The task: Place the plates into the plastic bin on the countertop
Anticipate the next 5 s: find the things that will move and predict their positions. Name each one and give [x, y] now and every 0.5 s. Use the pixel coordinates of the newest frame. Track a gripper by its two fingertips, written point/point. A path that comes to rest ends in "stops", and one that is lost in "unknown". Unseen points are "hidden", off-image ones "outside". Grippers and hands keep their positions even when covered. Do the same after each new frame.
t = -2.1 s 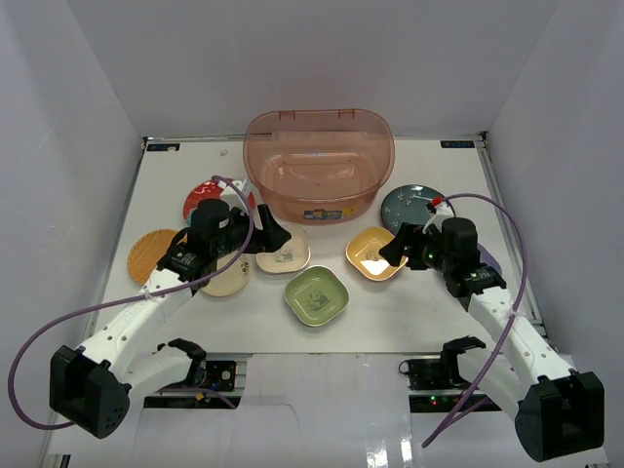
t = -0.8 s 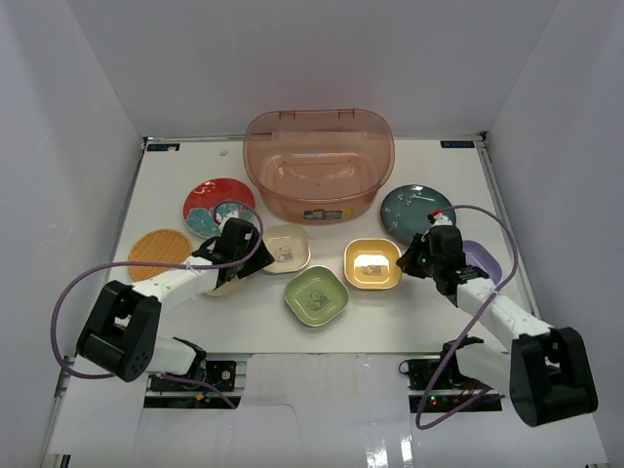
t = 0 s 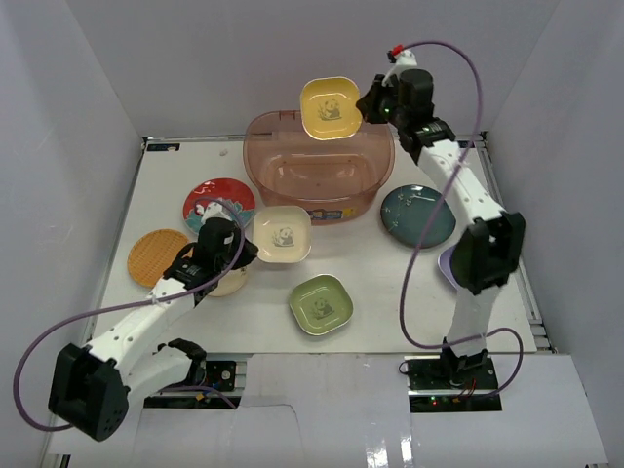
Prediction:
yellow square plate: [331, 108] [313, 176] [322, 179] hidden hidden hidden hidden hidden hidden hidden hidden
cream square plate: [282, 234] [286, 166] [310, 134] [318, 156] [322, 180] [322, 179] [322, 179] [322, 179] [322, 179] hidden hidden
purple square plate: [470, 267] [470, 267] [470, 267] [470, 267] [470, 267] [469, 254] [414, 184] [345, 138] [325, 164] [321, 177] [321, 178]
green square plate: [321, 304] [321, 304] [321, 304] [321, 304] [321, 304] [321, 304] [321, 304] [321, 304] [320, 303] [325, 249] [330, 180]
robot's left gripper: [257, 248]/[257, 248] [257, 181]/[257, 181] [281, 148]/[281, 148] [298, 174]/[298, 174] [297, 179]/[318, 173] [288, 200]/[307, 201] [267, 288]/[291, 282] [281, 300]/[305, 296] [293, 304]/[300, 302] [292, 281]/[292, 281] [298, 159]/[298, 159]
robot's right gripper: [357, 105]/[357, 105] [323, 154]/[334, 152] [366, 136]/[377, 137] [444, 207]/[466, 219] [481, 259]/[499, 283] [477, 283]/[477, 283] [455, 213]/[455, 213] [357, 124]/[357, 124] [346, 164]/[348, 165] [333, 159]/[355, 166] [414, 169]/[414, 169]

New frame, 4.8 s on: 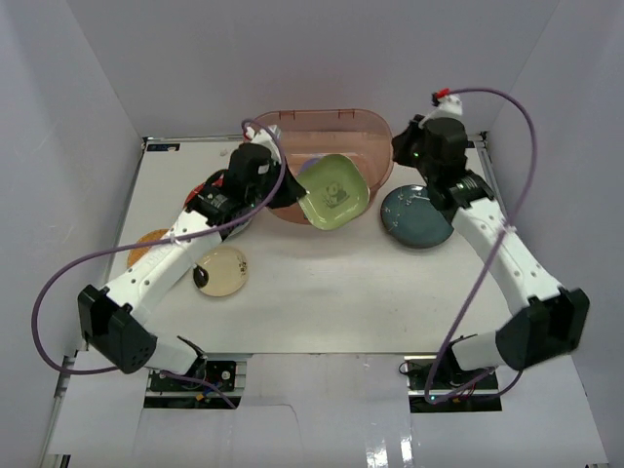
green square plate: [331, 192] [327, 151] [326, 158] [327, 172] stops
cream round plate: [221, 271] [221, 271] [221, 271] [221, 271] [221, 271] [221, 271] [222, 272] [238, 281] [290, 198] [330, 144] [332, 158]
robot's left gripper: [303, 191]/[303, 191] [305, 143]/[305, 143] [301, 156]/[305, 156] [283, 152]/[302, 149] [199, 210]/[218, 200] [199, 279]/[216, 262] [192, 272]/[209, 252] [194, 272]/[211, 252] [205, 272]/[218, 253] [194, 281]/[208, 256] [182, 288]/[195, 260]
robot's right gripper: [393, 140]/[393, 140] [397, 229]/[397, 229] [374, 237]/[374, 237] [337, 247]/[351, 245] [277, 270]/[292, 267] [252, 266]/[272, 259] [236, 271]/[249, 271] [256, 274]/[256, 274] [336, 163]/[336, 163] [358, 142]/[358, 142] [347, 156]/[347, 156]

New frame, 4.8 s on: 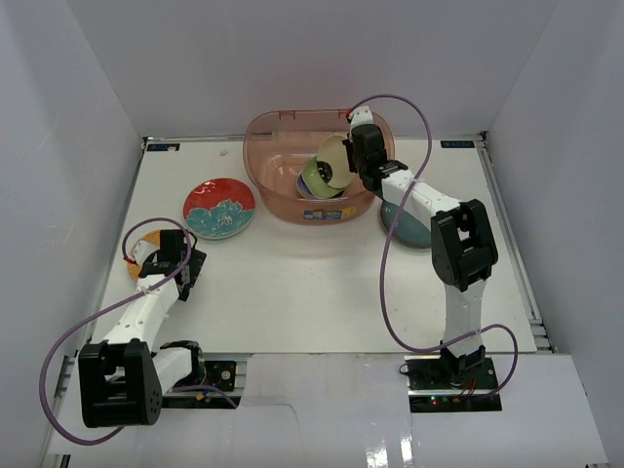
cream round plate: [336, 162] [327, 154] [323, 172] [321, 179] stops
orange woven plate: [160, 257] [160, 257] [160, 257] [160, 257] [161, 255] [165, 254] [179, 256] [213, 261] [238, 250] [265, 199] [311, 146]
robot's left gripper: [187, 287]/[199, 261] [179, 296]/[190, 267] [172, 298]/[181, 268] [164, 295]/[171, 264] [169, 281]/[169, 273] [156, 275]/[157, 271] [159, 265]/[160, 262] [190, 272]/[192, 270] [214, 261]/[216, 259] [230, 205]/[231, 203] [280, 141]/[281, 139]
robot's right gripper: [357, 155]/[357, 155] [347, 150]/[347, 150] [330, 167]/[350, 166] [328, 156]/[350, 155] [312, 189]/[331, 185] [293, 201]/[311, 194] [280, 215]/[300, 208] [267, 273]/[287, 274] [297, 253]/[315, 252] [368, 227]/[369, 227] [383, 221]/[385, 222]

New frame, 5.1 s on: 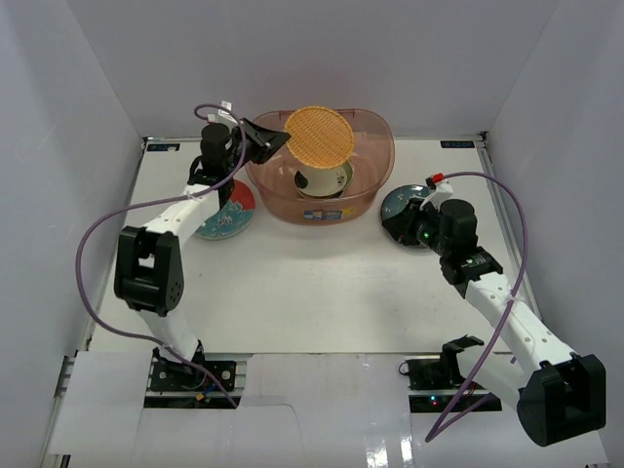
orange woven plate: [319, 137] [329, 158] [327, 165] [315, 165] [298, 174] stops
dark teal round plate: [418, 216] [418, 216] [418, 216] [418, 216] [418, 216] [418, 216] [418, 216] [421, 218] [415, 188] [326, 128] [304, 135]
robot's left gripper: [288, 137]/[288, 135] [303, 157]/[304, 155] [298, 169]/[309, 153] [285, 152]/[304, 140] [289, 170]/[308, 158] [305, 159]/[326, 150] [268, 177]/[294, 171] [234, 248]/[262, 239] [234, 246]/[262, 238] [234, 242]/[264, 235] [230, 244]/[260, 236]
robot's right gripper: [383, 221]/[385, 222] [384, 223]/[386, 223] [382, 217]/[388, 218] [378, 206]/[388, 207] [379, 204]/[391, 206] [388, 200]/[414, 206] [436, 234]/[450, 254] [432, 235]/[432, 236] [463, 192]/[463, 193] [352, 117]/[352, 117] [339, 163]/[339, 164]

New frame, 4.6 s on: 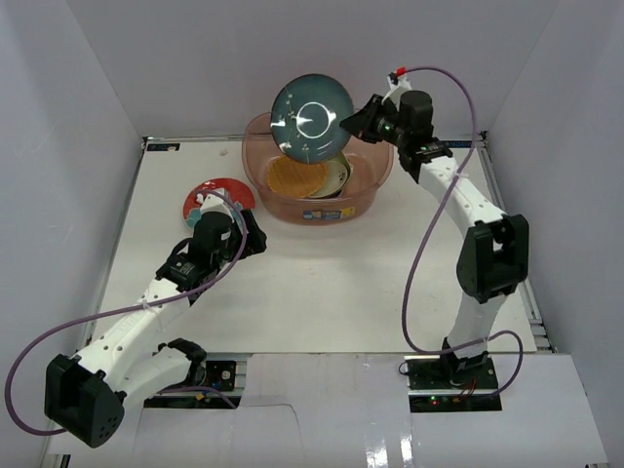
green square plate: [327, 174] [327, 174] [327, 174] [329, 175] [331, 175] [331, 175] [332, 175] [332, 175] [335, 175] stops
cream round plate: [322, 179] [323, 179] [324, 179] [328, 179] [330, 180] [331, 180] [331, 180] [331, 180] [332, 178] [332, 177] [337, 181]
dark teal round plate: [312, 119] [303, 138] [293, 157] [288, 169] stops
red and teal floral plate: [219, 208] [219, 208] [219, 208] [218, 208] [209, 210] [195, 204] [213, 149] [295, 159] [313, 159] [313, 162] [291, 168]
robot's left gripper: [234, 242]/[264, 235] [226, 245]/[256, 235] [201, 254]/[224, 233] [194, 253]/[207, 227] [197, 216]/[197, 216] [172, 219]/[172, 219] [184, 140]/[184, 140] [286, 158]/[286, 158] [283, 156]/[283, 156] [277, 164]/[297, 149] [269, 140]/[290, 129]
robot's right gripper: [343, 122]/[343, 123] [339, 162]/[340, 163] [336, 147]/[350, 151] [339, 151]/[356, 153] [343, 173]/[358, 173] [340, 176]/[355, 176] [358, 181]/[358, 181] [371, 202]/[372, 202] [374, 208]/[375, 208] [372, 206]/[379, 206] [368, 205]/[393, 204]

